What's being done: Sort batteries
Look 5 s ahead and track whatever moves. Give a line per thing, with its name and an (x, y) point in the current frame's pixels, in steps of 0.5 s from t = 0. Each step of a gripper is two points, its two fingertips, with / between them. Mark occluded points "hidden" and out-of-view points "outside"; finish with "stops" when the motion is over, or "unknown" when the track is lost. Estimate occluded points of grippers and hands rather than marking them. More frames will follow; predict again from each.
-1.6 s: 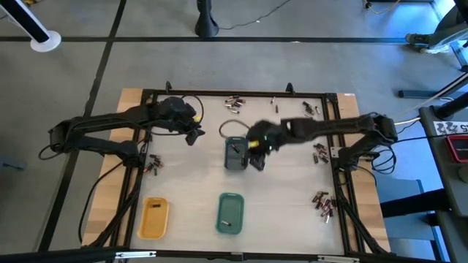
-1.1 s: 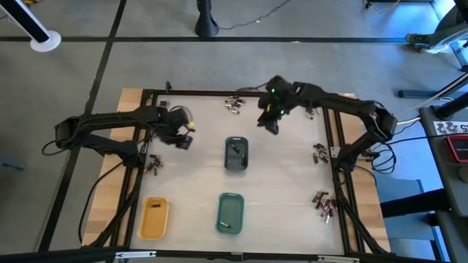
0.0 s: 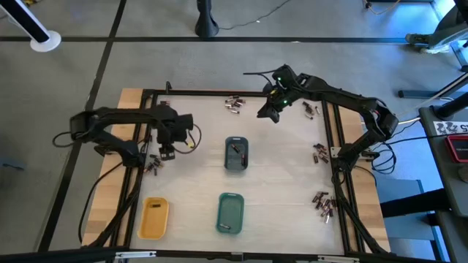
robot's left gripper: (165, 145)/(166, 152) (163, 149)/(163, 156) (160, 150)/(161, 157) (163, 143)/(161, 150) (155, 152)/(154, 158) (156, 155)/(154, 160) (158, 154)/(156, 159) (159, 153)/(157, 158) (158, 153)/(158, 156) (158, 153)/(158, 154) (168, 147)/(168, 148)
robot's right gripper: (256, 118)/(257, 115) (253, 128)/(254, 125) stops

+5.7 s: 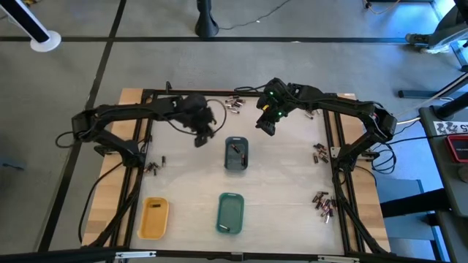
black and copper battery: hidden (233, 146) (235, 155) (238, 166) stops
robot's left gripper: (214, 133)/(214, 135) (230, 143)/(230, 145) (230, 142)/(231, 146) (196, 142)/(198, 146) (164, 158)/(169, 160) (161, 163)/(166, 164) (164, 163)/(169, 165) (167, 163)/(168, 164) (188, 155)/(189, 156) (222, 136)/(223, 136) (233, 145)/(234, 145)
robot's right gripper: (256, 127)/(257, 123) (260, 127)/(261, 123) (260, 127)/(261, 123) (260, 127)/(261, 123) (257, 125)/(259, 121) (257, 126)/(258, 121) (259, 127)/(260, 123) (259, 127)/(260, 123) (259, 127)/(260, 123) (264, 126)/(266, 122) (265, 124)/(268, 121)

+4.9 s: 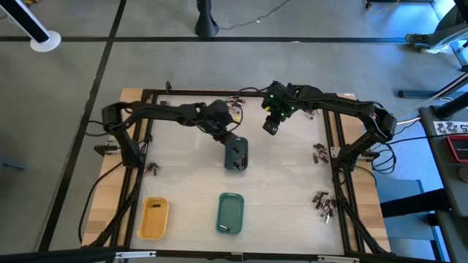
robot's left gripper: (234, 143)/(234, 144) (234, 144)/(236, 146) (220, 138)/(222, 141) (210, 136)/(213, 140) (208, 124)/(211, 128) (194, 107)/(198, 110) (187, 109)/(192, 111) stops
robot's right gripper: (265, 124)/(268, 121) (265, 124)/(267, 120) (264, 123)/(266, 119) (270, 117)/(273, 114) (275, 110)/(278, 108) (275, 110)/(278, 107) (279, 104)/(283, 102) (281, 102)/(285, 101) (277, 106)/(281, 105) (277, 112)/(281, 110) (279, 113)/(280, 113)

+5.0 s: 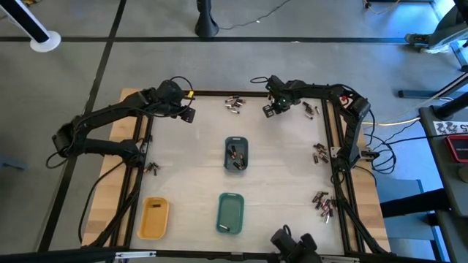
dark battery: (277, 109) hidden hidden hidden (221, 123) (222, 121) (223, 122) (224, 123) (224, 123) (224, 123) (214, 138)
robot's left gripper: (187, 111)/(192, 113) (187, 111)/(191, 113) (195, 120)/(198, 124) (207, 126)/(205, 129) (208, 118)/(207, 120) (220, 118)/(219, 120) (224, 119)/(223, 122) (228, 121)/(227, 124) (228, 122)/(228, 122) (228, 123)/(228, 123) (217, 134)/(217, 135)
robot's right gripper: (279, 113)/(280, 113) (276, 116)/(276, 116) (254, 130)/(254, 129) (223, 133)/(223, 133) (223, 124)/(223, 123) (223, 125)/(223, 125) (223, 126)/(224, 126) (224, 126)/(224, 126) (224, 126)/(224, 125) (224, 131)/(225, 126) (239, 121)/(241, 114)

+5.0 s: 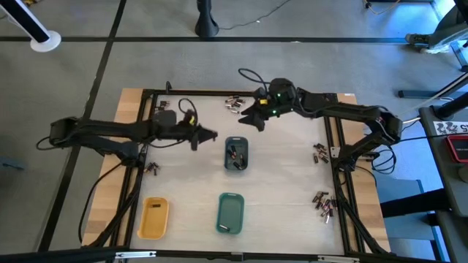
dark battery: (214, 138) hidden hidden hidden (162, 216) stops
robot's left gripper: (217, 134)/(217, 135) (176, 189)/(177, 189) (157, 206)/(157, 207) (158, 208)/(159, 209) (157, 207)/(159, 210) (154, 213)/(156, 217) (170, 202)/(171, 203) (160, 163)/(161, 163) (167, 158)/(170, 161) (154, 165)/(155, 169) (152, 164)/(152, 164)
robot's right gripper: (239, 121)/(241, 114) (241, 116)/(244, 109) (243, 111)/(246, 104) (244, 112)/(247, 105) (244, 111)/(247, 104) (244, 111)/(246, 103) (247, 115)/(249, 107) (248, 115)/(252, 108) (248, 111)/(253, 105) (248, 111)/(253, 106) (249, 115)/(254, 110)

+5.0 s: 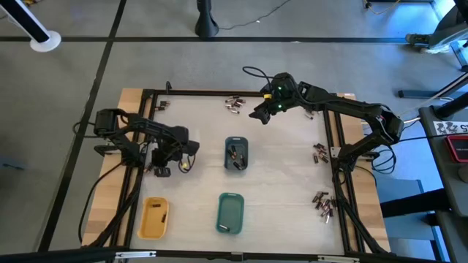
robot's left gripper: (152, 164)/(152, 164) (151, 167)/(152, 170) (159, 161)/(160, 169) (159, 162)/(159, 169) (156, 164)/(155, 170) (159, 165)/(159, 166) (172, 164)/(172, 165) (182, 172)/(182, 173) (157, 199)/(157, 199) (151, 205)/(152, 207) (153, 203)/(154, 208)
robot's right gripper: (249, 115)/(254, 110) (249, 116)/(254, 110) (249, 116)/(254, 110) (248, 122)/(252, 116) stops

